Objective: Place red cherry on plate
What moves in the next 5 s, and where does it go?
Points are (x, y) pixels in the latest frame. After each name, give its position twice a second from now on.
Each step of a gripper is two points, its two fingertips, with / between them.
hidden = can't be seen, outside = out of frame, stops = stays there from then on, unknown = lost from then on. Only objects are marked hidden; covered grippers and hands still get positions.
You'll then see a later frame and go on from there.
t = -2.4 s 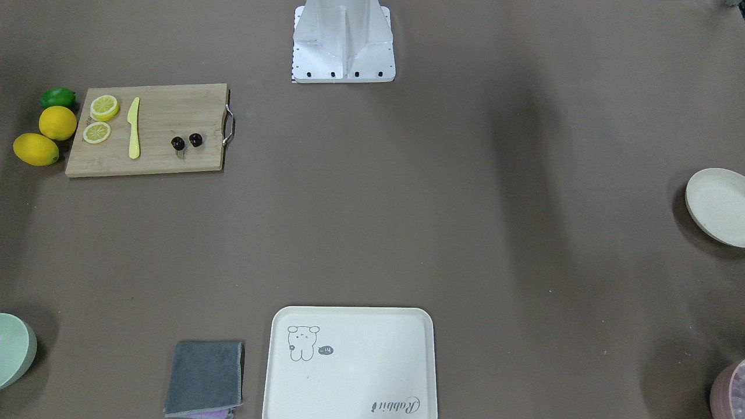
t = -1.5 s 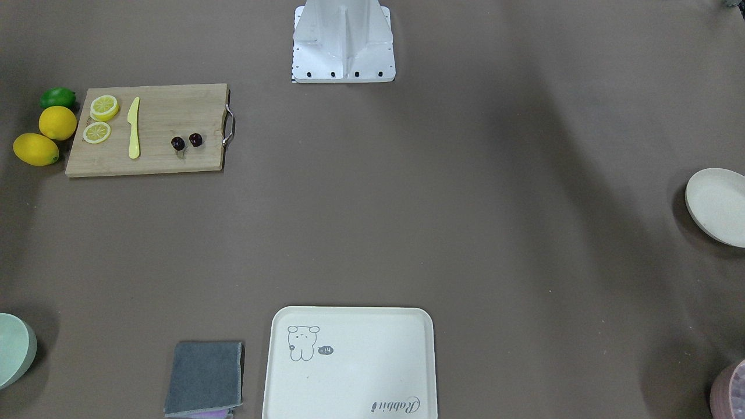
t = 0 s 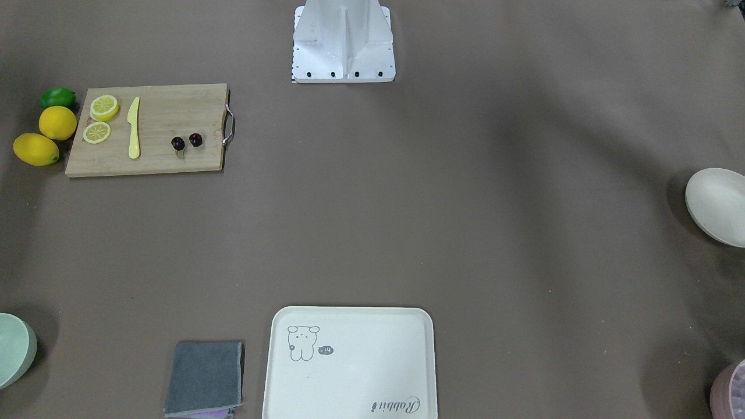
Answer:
round white plate: (731, 207) (730, 206) (730, 204) (724, 198) (713, 197) (701, 199) (702, 219) (628, 223) (493, 212) (361, 202) (352, 193)
robot's left gripper: outside outside/(744, 179) outside/(723, 174) outside/(721, 170) (735, 174)/(728, 175) (736, 186)/(735, 187) (740, 209)/(739, 209) (658, 233)/(657, 233) (496, 215)/(494, 215) (404, 188)/(403, 188) (391, 178)/(390, 178)
robot's right gripper: outside outside outside outside outside outside outside outside outside outside (42, 149)/outside

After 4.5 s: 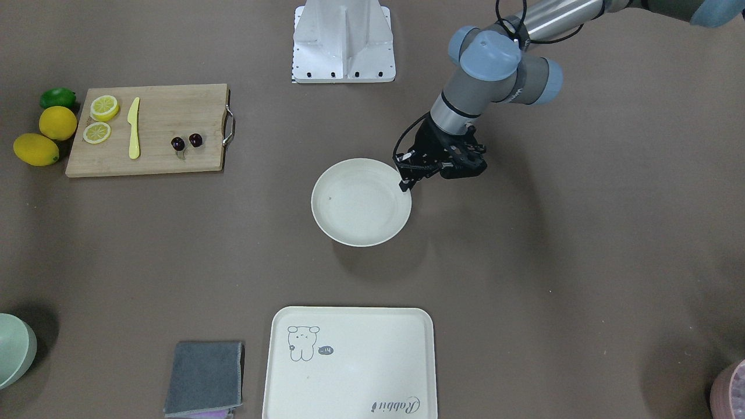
round white plate: (361, 203) (353, 193) (347, 184) (348, 179) stops
robot's left gripper: (405, 188)/(403, 188) (391, 178)/(390, 178) (385, 169)/(383, 169) (390, 164)/(387, 164) (419, 156)/(385, 155) (437, 164)/(399, 161) (442, 173)/(404, 171) stops
robot's right gripper: outside (40, 149)/outside (99, 137)/(52, 146) (121, 132)/(74, 142) (162, 129)/(116, 142) (181, 128)/(139, 139) (184, 137)/(143, 138) (193, 140)/(156, 134) (194, 141)/(163, 135) (188, 146)/(157, 140) (183, 151)/(156, 145)

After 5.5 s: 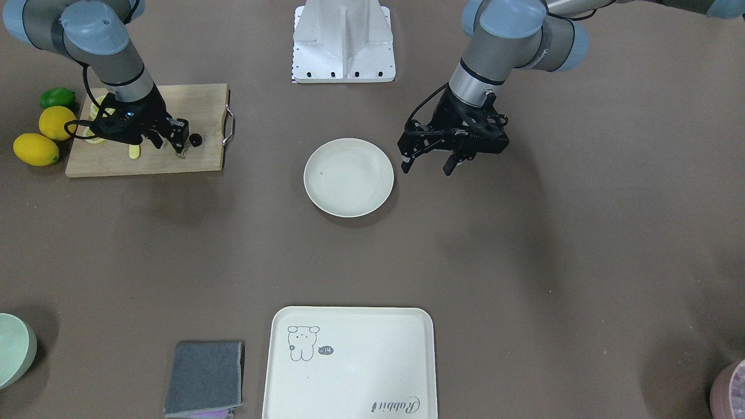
pair of dark red cherries: (186, 142) (186, 142) (188, 142) (184, 148) (236, 150) (292, 152) (322, 157) (338, 164) (348, 168) stops
robot's left gripper: (444, 173)/(405, 170) (445, 173)/(406, 171) (445, 173)/(406, 171) (446, 172)/(407, 169) (476, 185)/(436, 182) (538, 197)/(498, 198) (577, 200)/(536, 201) (580, 200)/(540, 202) (580, 201)/(539, 202) (611, 220)/(570, 222) (694, 219)/(646, 217)
robot's right gripper: (181, 150)/(162, 146) (187, 146)/(166, 142) (187, 145)/(173, 143) (179, 147)/(169, 145) (216, 143)/(206, 142) (293, 149)/(282, 149) (329, 159)/(319, 159) (346, 167)/(334, 167) (363, 165)/(327, 166) (312, 157)/(266, 154) (122, 166)/(63, 167)

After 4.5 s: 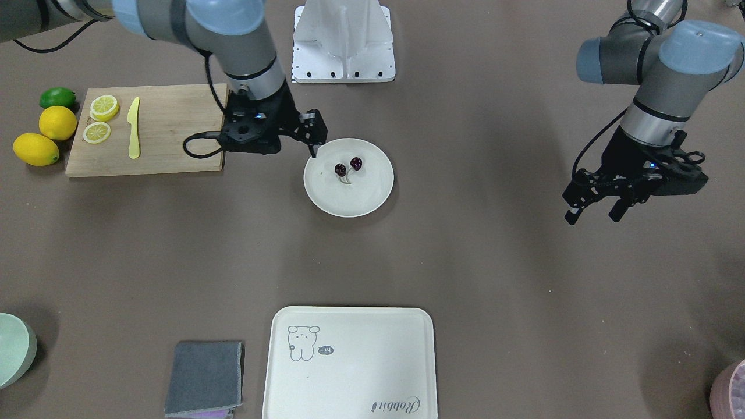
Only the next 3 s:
robot's left gripper: (610, 219)/(569, 221) (692, 219)/(645, 218) outside outside outside stops
robot's right gripper: (315, 157)/(269, 154) (126, 166)/(67, 167) outside outside outside stops

